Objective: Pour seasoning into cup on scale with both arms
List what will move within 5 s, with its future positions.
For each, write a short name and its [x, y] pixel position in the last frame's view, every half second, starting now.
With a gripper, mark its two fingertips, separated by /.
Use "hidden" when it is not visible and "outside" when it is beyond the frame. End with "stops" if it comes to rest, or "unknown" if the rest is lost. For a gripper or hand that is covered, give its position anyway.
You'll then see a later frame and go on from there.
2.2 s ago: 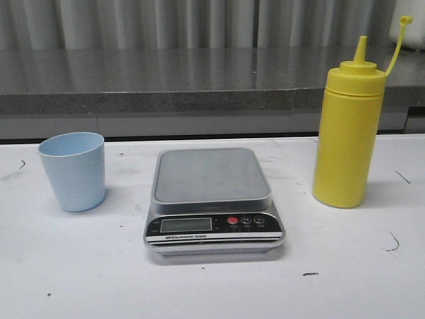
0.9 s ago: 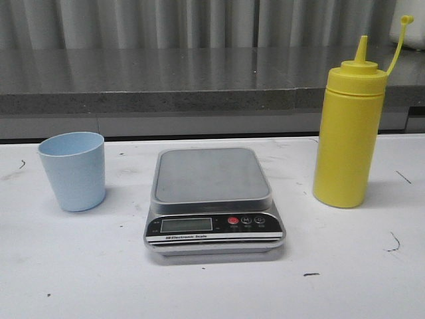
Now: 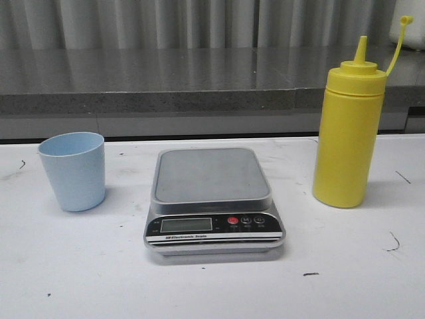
light blue cup: [74, 171] [74, 171] [74, 171] [74, 171] [74, 171] [74, 171] [83, 152] [123, 100] [193, 104] [206, 133] [203, 137]
robot's left gripper: outside outside outside outside outside/[18, 101] [37, 151]/[68, 154] [58, 164]/[62, 164] [107, 83]/[109, 83] [193, 92]/[195, 92] [192, 124]/[195, 124] [172, 120]/[195, 125]

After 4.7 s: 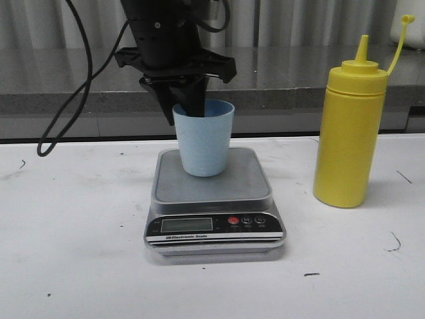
yellow squeeze bottle: [349, 130] [349, 130] [349, 130] [349, 130] [349, 130] [349, 130] [349, 130] [348, 129] [348, 111] [339, 69] [323, 55]
robot's left gripper: [185, 123]/[199, 126] [157, 56]/[181, 59] outside outside outside outside outside outside stops
robot's right gripper: outside outside outside outside outside [345, 119]/[393, 112] [338, 167]/[384, 160] [310, 133]/[353, 131] [303, 131]/[339, 129] [300, 83]/[328, 62] [289, 85]/[296, 53]

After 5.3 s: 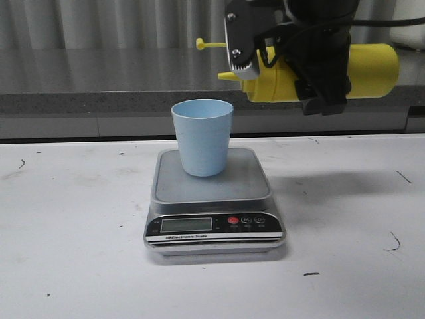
yellow squeeze bottle: [316, 73] [311, 65] [306, 56] [321, 49] [336, 43] [353, 53] [370, 74] [365, 96] [354, 118] [352, 122] [352, 122]
robot's right gripper: [298, 105]/[290, 72] [293, 89]/[276, 58] [293, 85]/[275, 54] [291, 86]/[277, 54] [297, 82]/[301, 46] [344, 46]/[378, 23] [340, 85]/[375, 77] [320, 100]/[352, 97] [312, 124]/[342, 121] [310, 128]/[345, 125] [336, 141]/[377, 136]

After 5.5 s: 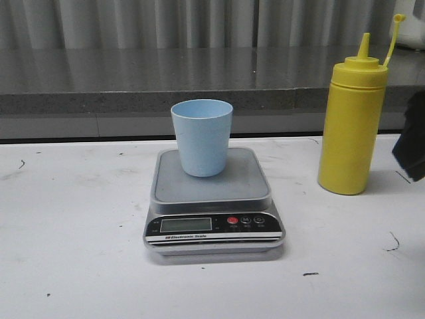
robot's right gripper: [399, 154]/outside outside outside outside outside outside outside outside outside outside outside

